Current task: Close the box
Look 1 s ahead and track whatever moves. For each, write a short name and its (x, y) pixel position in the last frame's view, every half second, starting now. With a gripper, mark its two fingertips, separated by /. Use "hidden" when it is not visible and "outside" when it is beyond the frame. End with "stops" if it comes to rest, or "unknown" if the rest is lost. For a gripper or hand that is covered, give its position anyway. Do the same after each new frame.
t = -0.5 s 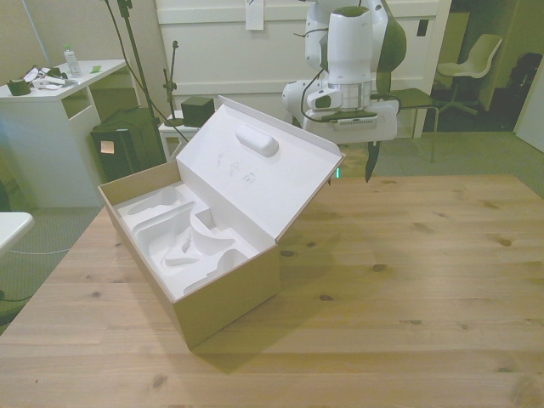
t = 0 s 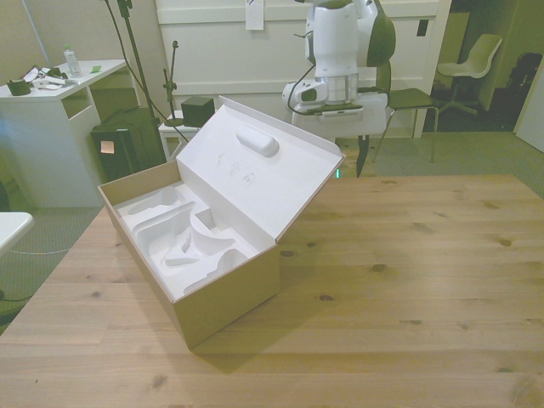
cardboard box with hinged lid: (219, 221) (210, 216) (196, 219)
robot gripper: (319, 177)/(358, 177) (258, 145)/(297, 150) (183, 127)/(216, 137)

